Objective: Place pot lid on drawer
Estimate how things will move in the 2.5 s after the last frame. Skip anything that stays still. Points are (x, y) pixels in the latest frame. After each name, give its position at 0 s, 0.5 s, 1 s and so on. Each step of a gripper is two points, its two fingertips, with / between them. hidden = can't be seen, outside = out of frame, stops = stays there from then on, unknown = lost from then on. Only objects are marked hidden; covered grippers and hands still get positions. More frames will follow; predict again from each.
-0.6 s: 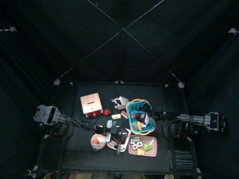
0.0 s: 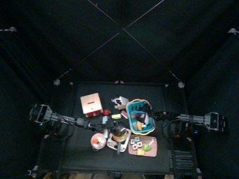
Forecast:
dark transparent pot lid: (118, 129) (106, 117) (93, 105) (91, 102) stops
robot's left gripper: (117, 125)/(117, 132) (101, 111)/(104, 117) (92, 104)/(96, 109) (89, 102)/(93, 106) (89, 101)/(94, 105) (89, 100)/(94, 105)

